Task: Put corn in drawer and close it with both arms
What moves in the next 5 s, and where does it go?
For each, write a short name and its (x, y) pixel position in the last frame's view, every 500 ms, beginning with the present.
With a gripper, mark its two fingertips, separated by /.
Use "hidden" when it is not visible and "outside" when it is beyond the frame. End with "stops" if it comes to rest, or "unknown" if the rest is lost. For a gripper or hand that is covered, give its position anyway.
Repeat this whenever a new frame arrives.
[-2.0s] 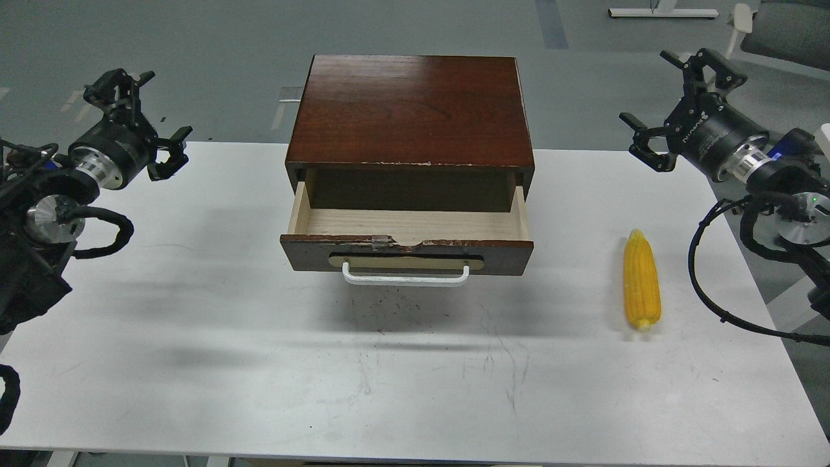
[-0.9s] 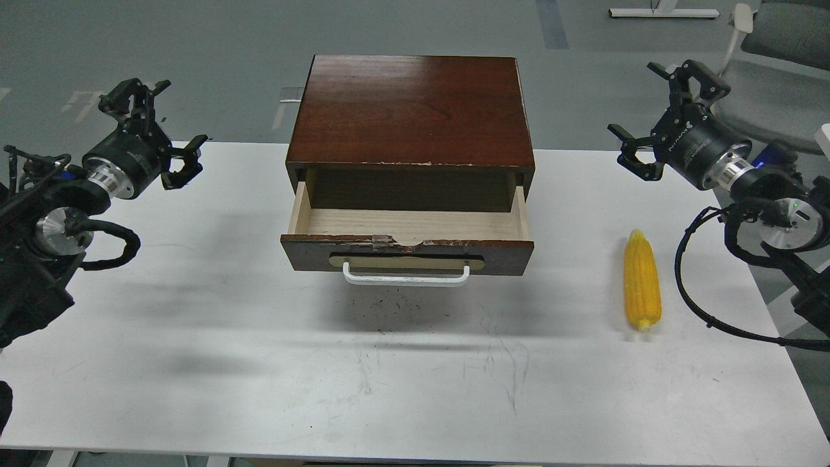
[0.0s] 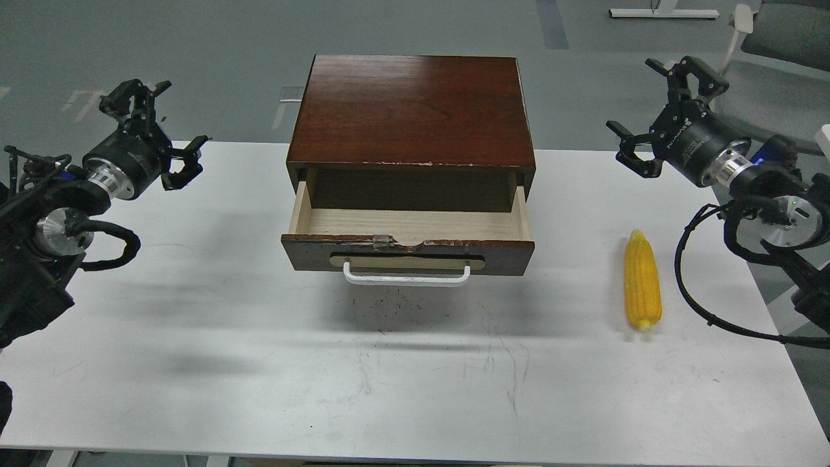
yellow corn cob: (642, 280) (642, 280) (642, 280) (639, 279) (634, 277) (630, 214) (545, 118) (438, 170) (405, 195) (406, 215) (406, 212)
robot's left gripper: (159, 81)/(197, 130) (164, 83)/(200, 132) (186, 88)/(221, 137) (182, 89)/(217, 138) (174, 90)/(209, 139) (170, 89)/(206, 139) (169, 88)/(205, 137) (146, 84)/(184, 134) (121, 80)/(160, 130) stops
robot's right gripper: (650, 64)/(612, 119) (650, 100)/(649, 150) (658, 203)/(698, 223) (638, 257)/(678, 274) (634, 280)/(645, 283) (615, 237)/(617, 237) (565, 87)/(567, 84) (444, 185)/(445, 178) (416, 222)/(419, 182) (419, 240)/(425, 180) (362, 126)/(389, 69)

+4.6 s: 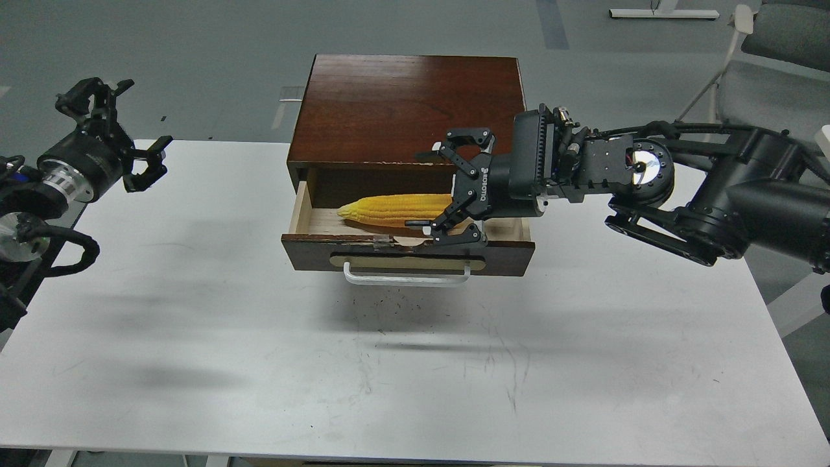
wooden drawer with white handle: (409, 230) (409, 230) (409, 230) (409, 230) (409, 230) (409, 230) (409, 230) (409, 230) (408, 228) (407, 215) (409, 204)
robot's left gripper: (121, 79)/(161, 130) (121, 77)/(161, 128) (87, 16)/(124, 73) outside (348, 129)/(348, 128) (408, 242)/(408, 242) (386, 315)/(386, 315) (375, 305)/(375, 305) (374, 305)/(374, 305) (375, 268)/(375, 268) (379, 257)/(379, 257)
robot's right gripper: (413, 234)/(420, 173) (348, 21)/outside outside (708, 60)/(666, 114) (703, 104)/(666, 154) (701, 120)/(667, 168) (703, 121)/(669, 170) (702, 126)/(668, 175) (701, 133)/(668, 182) stops

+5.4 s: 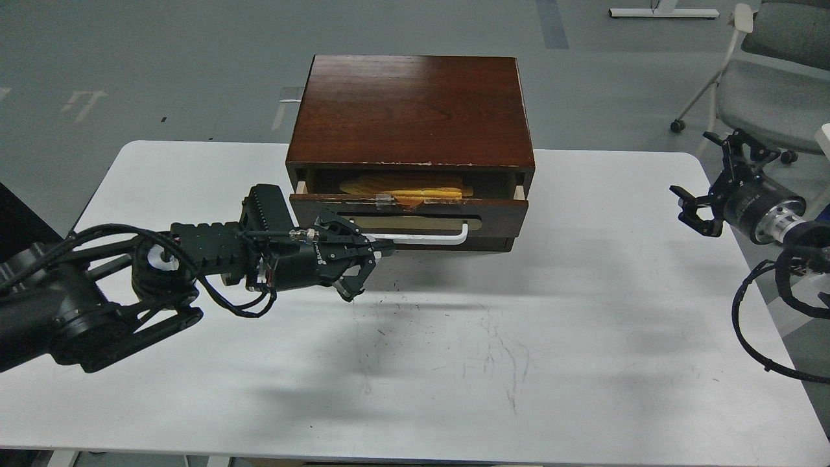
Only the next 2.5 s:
wooden drawer with white handle: (410, 196) (410, 184) (410, 175) stops
robot's left gripper: (392, 249)/(392, 249) (396, 234)/(396, 234) (397, 221)/(397, 221) (393, 216)/(393, 216) (399, 215)/(399, 215) (386, 92)/(362, 90)

